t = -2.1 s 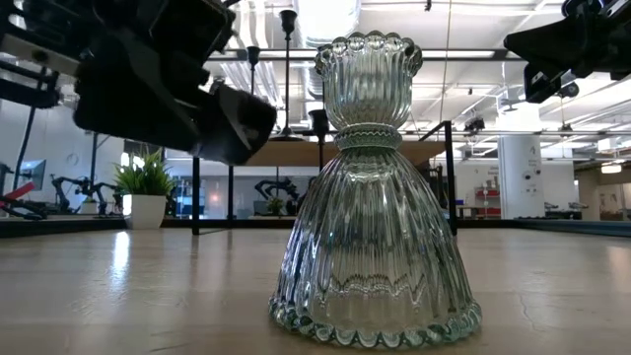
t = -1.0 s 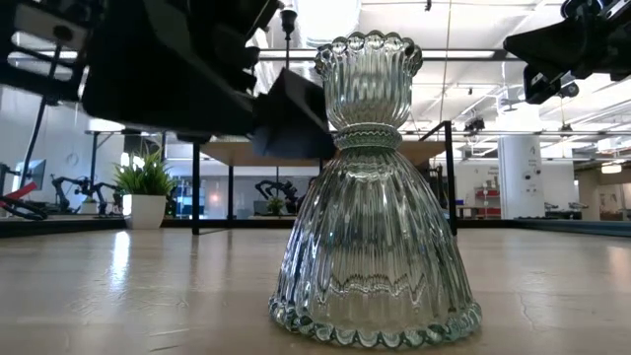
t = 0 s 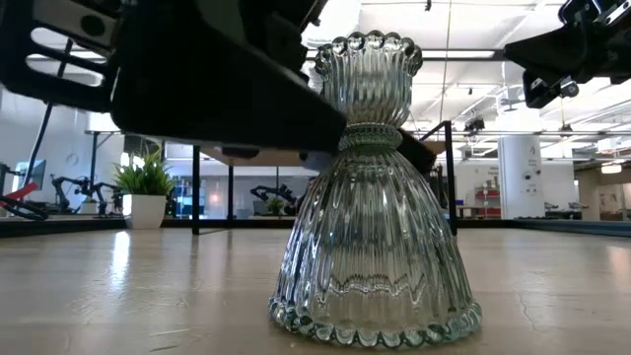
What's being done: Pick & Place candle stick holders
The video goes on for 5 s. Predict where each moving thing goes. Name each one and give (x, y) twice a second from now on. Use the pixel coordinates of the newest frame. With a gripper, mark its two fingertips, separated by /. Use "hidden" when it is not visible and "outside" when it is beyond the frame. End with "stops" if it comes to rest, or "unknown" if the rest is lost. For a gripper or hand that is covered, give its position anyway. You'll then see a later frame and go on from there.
ribbed glass candle holder: (374, 189) (374, 189) (373, 183) (319, 81) (252, 58) (228, 51) (227, 67) (236, 84) (251, 93) (261, 90) (285, 87)
robot's left gripper: (398, 169)/(299, 142) (407, 138)/(342, 109) (406, 146)/(378, 131) (353, 47)/(332, 26) (273, 35)/(266, 22) (233, 36)/(235, 29) (234, 51)/(239, 46) (240, 72)/(248, 67) (258, 85)/(267, 81) (266, 81)/(275, 76) (286, 71)/(292, 64)
robot's right gripper: (504, 52)/(504, 52) (504, 53)/(504, 53) (504, 53)/(504, 53) (504, 56)/(504, 57) (497, 52)/(497, 52) (490, 53)/(490, 54) stops

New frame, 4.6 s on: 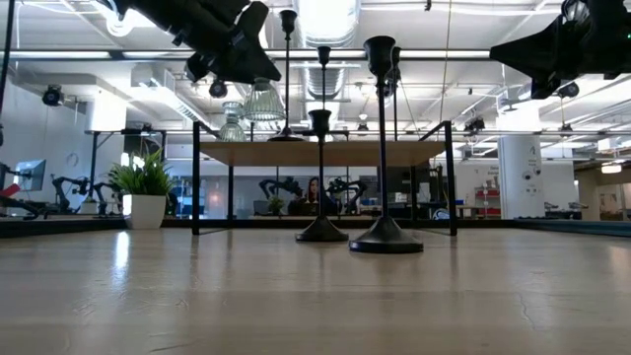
ribbed glass candle holder: (263, 90) (290, 86) (317, 83) (333, 86) (335, 89) (330, 64) (311, 39) (305, 35) (305, 40) (273, 89) (261, 105)
robot's left gripper: (268, 80)/(276, 76) (290, 69)/(297, 62) (329, 62)/(336, 57) (336, 83)/(344, 80) (340, 83)/(348, 79) (344, 55)/(351, 49) (314, 15)/(320, 7) (314, 22)/(321, 14) (315, 28)/(321, 20) (293, 78)/(291, 69) (276, 101)/(267, 94)
robot's right gripper: (490, 53)/(490, 53) (490, 53)/(490, 53) (490, 53)/(490, 53) (490, 53)/(490, 53) (490, 53)/(490, 53) (490, 53)/(490, 53) (490, 53)/(490, 53) (490, 46)/(490, 46) (473, 13)/(473, 13) outside (425, 6)/(425, 6)

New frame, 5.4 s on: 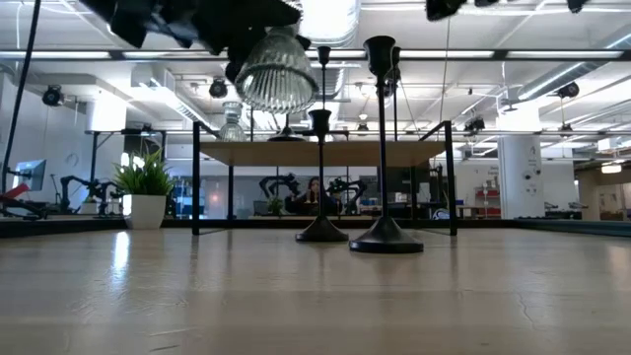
ribbed glass candle holder: (279, 60) (299, 66) (301, 49) (299, 33) (310, 39) (309, 35) (312, 40) (310, 25) (328, 13) (376, 39) (400, 98)
robot's left gripper: (301, 43)/(292, 23) (321, 51)/(317, 31) (318, 35)/(311, 11) (327, 14)/outside (336, 18)/outside (338, 11)/outside (340, 16)/outside (326, 15)/outside (283, 31)/outside (248, 54)/(246, 26) (230, 55)/(231, 35)
robot's right gripper: outside outside outside outside outside outside outside outside outside (394, 8)/(394, 8) (405, 72)/(405, 72)

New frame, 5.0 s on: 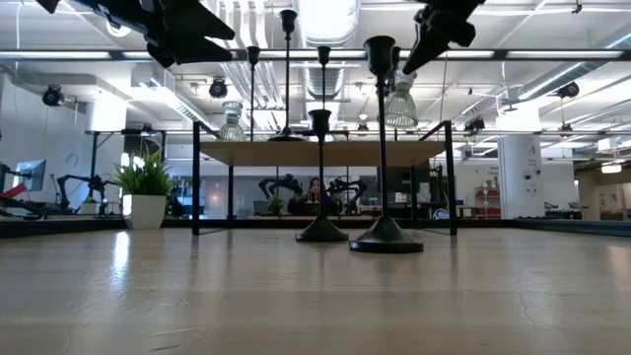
ribbed glass candle holder: (400, 98) (406, 112) (406, 121) stops
robot's right gripper: (405, 72)/(405, 72) (408, 88)/(408, 88) (403, 105)/(403, 105) (407, 105)/(407, 105) (410, 105)/(410, 105) (407, 105)/(407, 104) (410, 99)/(409, 96) (406, 72)/(405, 70) (420, 6)/(417, 8) outside (492, 32)/(490, 33)

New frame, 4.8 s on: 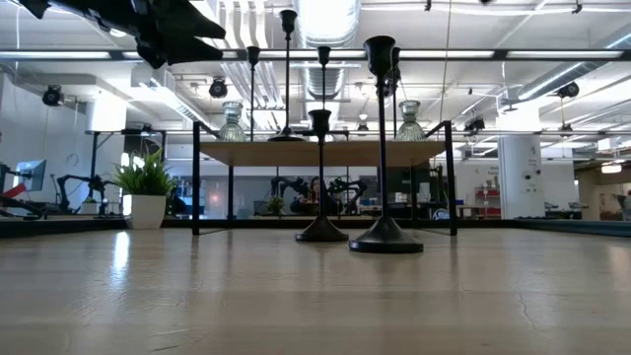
robot's right gripper: outside (476, 55)/(475, 57) (470, 90)/(466, 93) (551, 121)/(542, 129) outside outside outside outside outside outside outside

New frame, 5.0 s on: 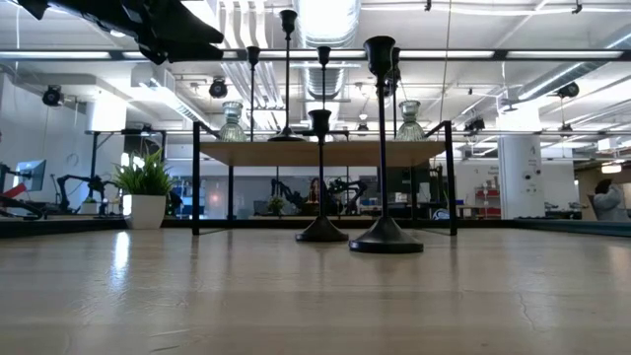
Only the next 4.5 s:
ribbed glass candle holder: hidden hidden hidden hidden (537, 71) (456, 43) (386, 47) (343, 91) (338, 114) (338, 119)
robot's left gripper: (221, 52)/(221, 38) (221, 52)/(221, 38) (220, 53)/(220, 39) (221, 53)/(220, 39) (220, 52)/(220, 37) (195, 66)/(197, 49) stops
robot's right gripper: outside outside outside outside (525, 65)/(526, 75) (447, 10)/(451, 18) (375, 32)/(379, 38) (334, 81)/(338, 84) (328, 108)/(332, 110) (330, 107)/(333, 111)

